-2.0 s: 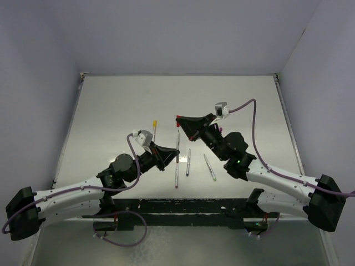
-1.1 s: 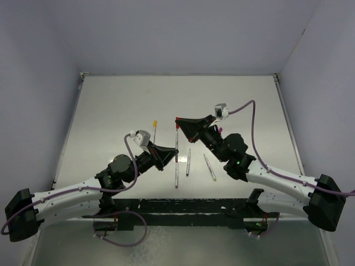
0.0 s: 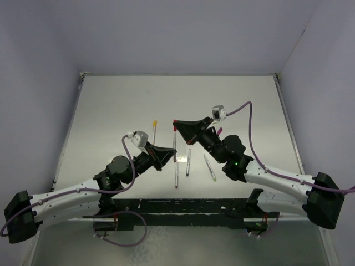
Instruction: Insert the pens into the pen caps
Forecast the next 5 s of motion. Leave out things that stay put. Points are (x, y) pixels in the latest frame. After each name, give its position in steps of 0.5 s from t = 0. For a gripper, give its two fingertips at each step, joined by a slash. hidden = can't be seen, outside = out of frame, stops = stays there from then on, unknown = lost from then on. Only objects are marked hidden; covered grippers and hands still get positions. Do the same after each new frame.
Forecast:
white pen with red tip: (175, 145) (174, 146) (174, 148) (173, 148) (171, 147) (170, 146) (169, 145) (166, 145) (163, 134) (162, 130) (159, 135)
red pen cap: (175, 125) (173, 129) (172, 133) (170, 134) (167, 133) (167, 132) (167, 131) (166, 132) (164, 122) (163, 118) hidden
robot's left gripper: (175, 149)/(175, 149) (175, 149)/(175, 149) (175, 150)/(175, 150) (174, 149)/(174, 149) (172, 148)/(172, 148) (171, 147)/(171, 147) (170, 147)/(170, 147) (167, 147)/(167, 147) (161, 132)/(161, 132) (163, 132)/(163, 132) (160, 137)/(160, 137)
robot's right gripper: (175, 122)/(175, 122) (172, 127)/(172, 127) (171, 132)/(171, 131) (169, 134)/(169, 133) (166, 132)/(166, 132) (166, 132)/(166, 132) (165, 130)/(167, 129) (178, 131)/(192, 123) (185, 142)/(203, 138) (188, 143)/(206, 141) (188, 145)/(205, 142)

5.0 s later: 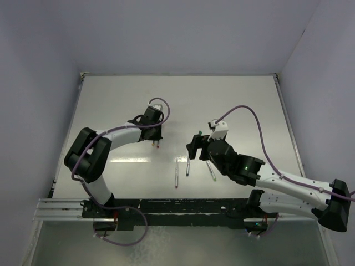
robot's left gripper: (159, 137)/(159, 137) (158, 138)/(160, 138) (158, 130)/(161, 130) (165, 143)/(168, 144) (172, 172)/(176, 174) (175, 173)/(182, 176) (174, 172)/(181, 174) (174, 173)/(181, 176) (175, 173)/(181, 175) (174, 174)/(177, 175) (174, 176)/(174, 176)
robot's right gripper: (188, 145)/(205, 142) (188, 145)/(205, 142) (188, 146)/(205, 143) (196, 144)/(216, 144) (215, 138)/(234, 144) (214, 139)/(232, 145) stops

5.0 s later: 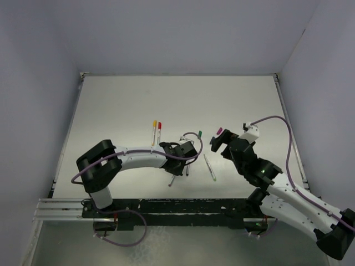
white pen with magenta tip: (176, 173) (168, 175) (168, 168) (169, 165) (170, 163) (169, 162) (168, 162) (169, 160) (172, 159) (180, 156) (181, 156)
magenta pen cap: (220, 131) (220, 131) hidden hidden hidden (219, 132) (219, 132) hidden hidden (191, 128) (185, 131)
robot's left gripper: (174, 176)/(174, 176) (168, 174)/(168, 174) (168, 167)/(168, 167) (166, 163)/(166, 163) (171, 163)/(171, 163) (171, 163)/(171, 163) (169, 161)/(169, 161) (169, 161)/(169, 161) (175, 157)/(175, 157) (181, 156)/(181, 156) (182, 156)/(182, 156)
robot's right gripper: (213, 140)/(231, 146) (223, 142)/(230, 144) (223, 131)/(229, 133) (217, 126)/(223, 128) (218, 129)/(224, 130) (218, 128)/(222, 129) (218, 130)/(221, 131) (219, 130)/(220, 130) (216, 116)/(217, 116) (192, 125)/(193, 125) (185, 129)/(185, 129)

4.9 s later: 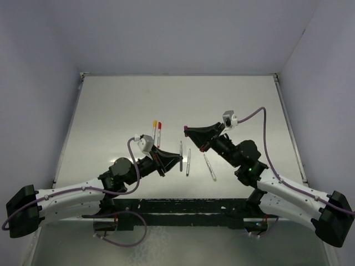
white pen with magenta tip: (181, 156) (181, 155) (181, 155) (181, 155) (180, 154) (179, 153) (178, 152) (177, 151) (176, 149) (171, 149) (166, 131)
magenta pen cap: (186, 131) (183, 131) (180, 132) (180, 134) (179, 136) (177, 139) (176, 140) (176, 138) (176, 136) (172, 137) (168, 117)
robot's left gripper: (182, 156)/(182, 156) (182, 155)/(182, 155) (182, 155)/(182, 155) (182, 155)/(182, 155) (182, 155)/(182, 155) (180, 152)/(180, 152) (178, 151)/(178, 151) (178, 148)/(178, 148) (177, 147)/(177, 147) (171, 148)/(171, 148) (166, 128)/(166, 128)
robot's right gripper: (186, 129)/(186, 129) (182, 129)/(182, 129) (181, 130)/(181, 130) (181, 132)/(181, 131) (179, 134)/(179, 133) (177, 138)/(177, 138) (175, 139)/(176, 139) (176, 138)/(176, 138) (176, 137)/(176, 137) (191, 136)/(200, 133) (202, 144)/(216, 144)

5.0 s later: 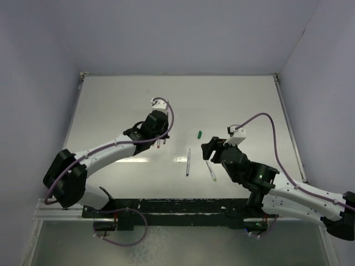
white pen with magenta tip: (166, 129) (168, 138) (166, 136) stops
magenta pen cap: (168, 115) hidden hidden hidden hidden hidden (166, 125) stops
robot's left gripper: (166, 129)/(166, 129) (168, 137)/(168, 137) (167, 136)/(167, 136) (165, 134)/(166, 134) (164, 132)/(168, 132) (169, 129)/(173, 130) (177, 151)/(182, 153) (180, 163)/(185, 165) (185, 161)/(192, 163) (187, 161)/(194, 164) (184, 161)/(190, 163)
robot's right gripper: (203, 144)/(216, 144) (203, 145)/(217, 146) (202, 146)/(216, 147) (203, 147)/(216, 148) (203, 147)/(216, 148) (206, 144)/(224, 147) (224, 135)/(234, 138) (222, 137)/(232, 140) (222, 138)/(233, 141) (224, 138)/(234, 141) (224, 134)/(235, 138)

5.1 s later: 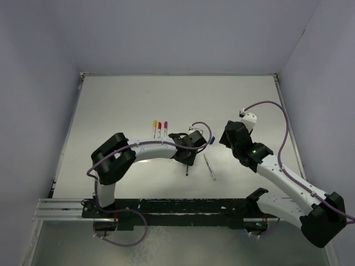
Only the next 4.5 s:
white pen with blue tip: (188, 162) (187, 162) (189, 161) (191, 162) (172, 171) (167, 175) (168, 176) (168, 170) (168, 163) (167, 164)
robot's left gripper: (184, 161)/(190, 163) (184, 162)/(188, 164) (188, 165)/(188, 165) (190, 165)/(190, 165) (172, 169)/(172, 169) (167, 177)/(167, 177) (168, 177)/(168, 177) (170, 168)/(170, 168) (166, 165)/(166, 165) (167, 165)/(167, 165)
robot's right gripper: (224, 135)/(235, 138) (223, 135)/(234, 138) (223, 135)/(234, 138) (221, 139)/(230, 141) (214, 138)/(222, 140) (211, 138)/(220, 139) (211, 137)/(219, 139) (211, 140)/(218, 141) (209, 138)/(216, 139) (211, 137)/(215, 138)

